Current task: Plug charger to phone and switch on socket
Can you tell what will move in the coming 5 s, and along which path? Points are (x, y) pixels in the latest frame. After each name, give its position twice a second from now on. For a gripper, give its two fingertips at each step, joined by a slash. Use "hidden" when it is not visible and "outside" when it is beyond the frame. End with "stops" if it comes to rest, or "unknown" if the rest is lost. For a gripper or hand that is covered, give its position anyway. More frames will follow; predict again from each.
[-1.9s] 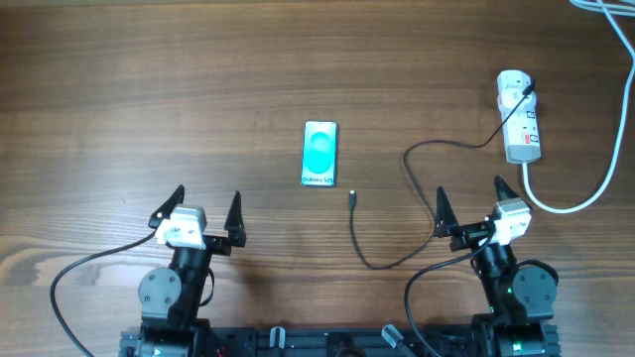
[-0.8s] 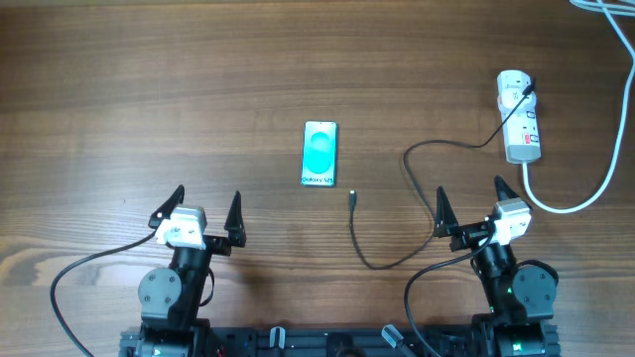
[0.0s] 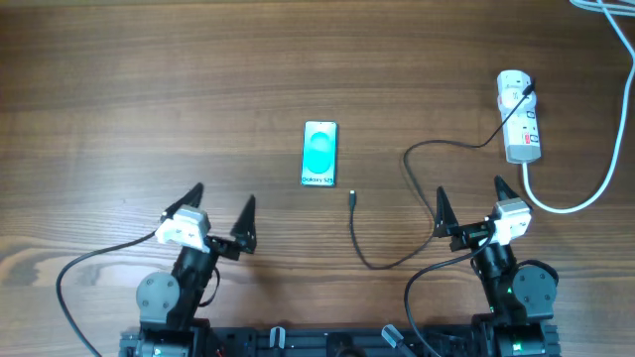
robot's left gripper: (204, 184)/(253, 198) (206, 170)/(257, 202) (236, 128)/(279, 139) (250, 122)/(307, 123) (271, 108)/(325, 107) (293, 132)/(343, 130) (300, 130)/(348, 129) (301, 142)/(346, 141) (300, 148)/(345, 148) stops

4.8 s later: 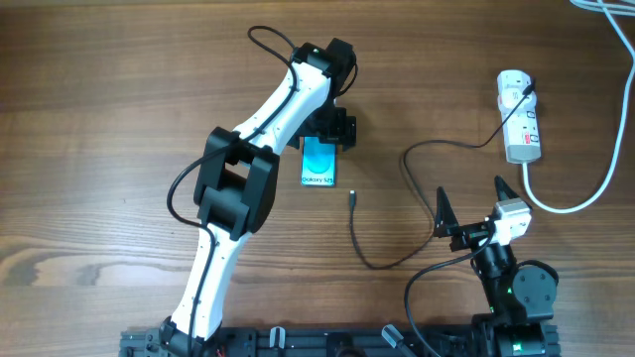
Galaxy phone with blue screen: (319, 154) (319, 154) (319, 154) (319, 154) (319, 154) (319, 155) (344, 157) (376, 159) (353, 113) (339, 86) (330, 81)
robot's left gripper: (301, 147)/(345, 149) (300, 151)/(343, 154) (300, 151)/(343, 154) (300, 150)/(342, 155) (304, 150)/(337, 154) (306, 152)/(336, 155) (319, 147)/(350, 145) (363, 156)/(392, 141) (351, 109)/(361, 74) (333, 97)/(339, 57) (327, 94)/(332, 54)

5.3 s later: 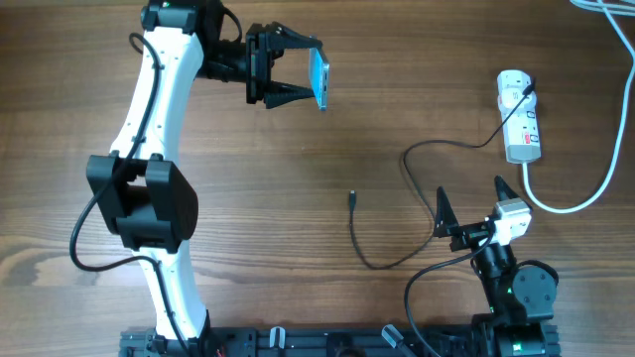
robot's right gripper: (440, 188)/(494, 178) (440, 188)/(494, 178) (440, 188)/(494, 178) (432, 192)/(480, 178) (431, 195)/(465, 178) (400, 151)/(429, 138) (396, 145)/(442, 142) (371, 171)/(425, 157) (308, 124)/(369, 109) (303, 81)/(357, 76) (307, 73)/(342, 71)

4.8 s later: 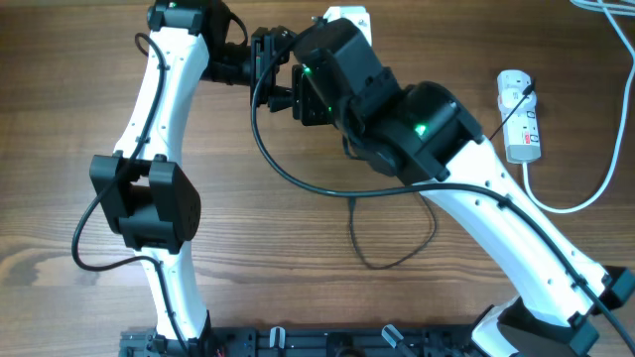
Galaxy phone with blue screen: hidden hidden hidden hidden hidden (319, 79) (319, 79) hidden hidden (301, 76) (289, 83)
robot's left gripper: (321, 93)/(324, 52) (321, 94)/(324, 52) (321, 94)/(324, 52) (321, 100)/(325, 43) (322, 84)/(324, 53) (323, 80)/(324, 57) (323, 80)/(324, 57) (323, 77)/(324, 61) (324, 70)/(324, 70) (303, 77)/(304, 76) (288, 83)/(288, 83)
robot's right gripper: (300, 76)/(342, 73) (314, 71)/(338, 70) (323, 70)/(329, 70) (327, 69)/(328, 70) (343, 68)/(344, 70) (335, 75)/(335, 76) (338, 76)/(338, 78) (337, 75)/(338, 77) (335, 41)/(350, 99) (370, 73)/(427, 107) (357, 142)/(419, 148)

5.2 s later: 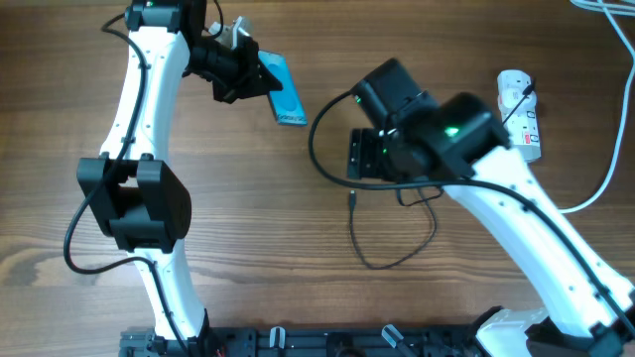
Galaxy phone with blue screen: (282, 88) (266, 98) (268, 99) (270, 99) (271, 99) (271, 99) (271, 99) (271, 99) (271, 99) (271, 99) (280, 99)
robot's left gripper: (278, 89)/(279, 89) (261, 97)/(262, 97) (265, 98)/(266, 98) (265, 98)/(266, 98) (265, 98)/(266, 98) (265, 98)/(266, 98) (265, 98)/(266, 98) (265, 98)/(266, 98) (265, 98)/(266, 98) (265, 98)/(266, 98) (270, 97)/(271, 97)
robot's right gripper: (356, 161)/(397, 164) (358, 196)/(370, 197) (351, 203)/(364, 204) (350, 207)/(362, 208) (347, 210)/(359, 211) (348, 209)/(357, 210) (349, 209)/(357, 209) (349, 209)/(357, 210) (349, 209)/(357, 209) (351, 209)/(355, 209) (351, 208)/(352, 208)

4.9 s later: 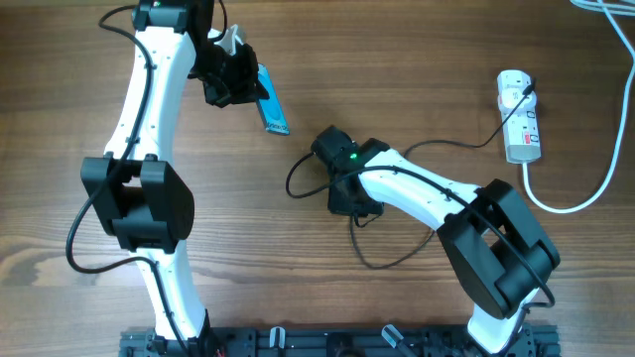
Galaxy phone with blue screen: (271, 99) (319, 96) (340, 95) stops
black charger cable: (417, 186) (410, 182) (409, 176) (410, 174) (411, 173) (411, 172) (411, 169) stops
robot's left gripper: (266, 98)/(266, 98) (317, 97)/(317, 97) (339, 96)/(339, 96) stops
robot's right gripper: (352, 208)/(353, 208) (332, 198)/(332, 198) (332, 184)/(332, 184) (339, 175)/(340, 175) (338, 176)/(338, 176) (337, 174)/(338, 174) (337, 168)/(338, 168) stops

